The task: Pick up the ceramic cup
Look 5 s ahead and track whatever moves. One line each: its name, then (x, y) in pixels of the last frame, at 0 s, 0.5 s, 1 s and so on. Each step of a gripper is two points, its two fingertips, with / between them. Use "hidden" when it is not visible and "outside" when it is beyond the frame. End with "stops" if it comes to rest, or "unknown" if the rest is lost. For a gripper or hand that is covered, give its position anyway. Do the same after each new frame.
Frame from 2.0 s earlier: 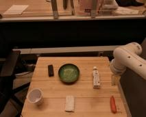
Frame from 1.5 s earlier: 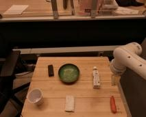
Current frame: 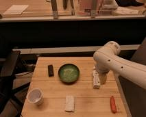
robot's right gripper: (99, 82)/(93, 66) (92, 82)/(84, 66) (85, 82)/(76, 67) (78, 82)/(67, 68) (73, 83)/(61, 69) (72, 84)/(59, 70) (68, 84)/(54, 72) (65, 85)/(50, 74) (61, 87)/(46, 77) (60, 88)/(44, 79) (56, 89)/(39, 82)

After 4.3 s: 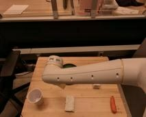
robot's right gripper: (60, 87)/(45, 78) (56, 89)/(39, 81) (55, 89)/(37, 83) (52, 92)/(34, 88) (51, 94)/(32, 91) (50, 95)/(32, 93) (50, 95)/(31, 94) (50, 95)/(31, 94) stops

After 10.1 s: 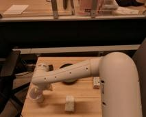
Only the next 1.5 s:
white cup: (36, 94) (37, 93) (38, 90) (38, 88)
robot's right gripper: (48, 92)/(33, 95) (45, 92)/(37, 94) (41, 91)/(40, 92) (42, 88)/(41, 89)

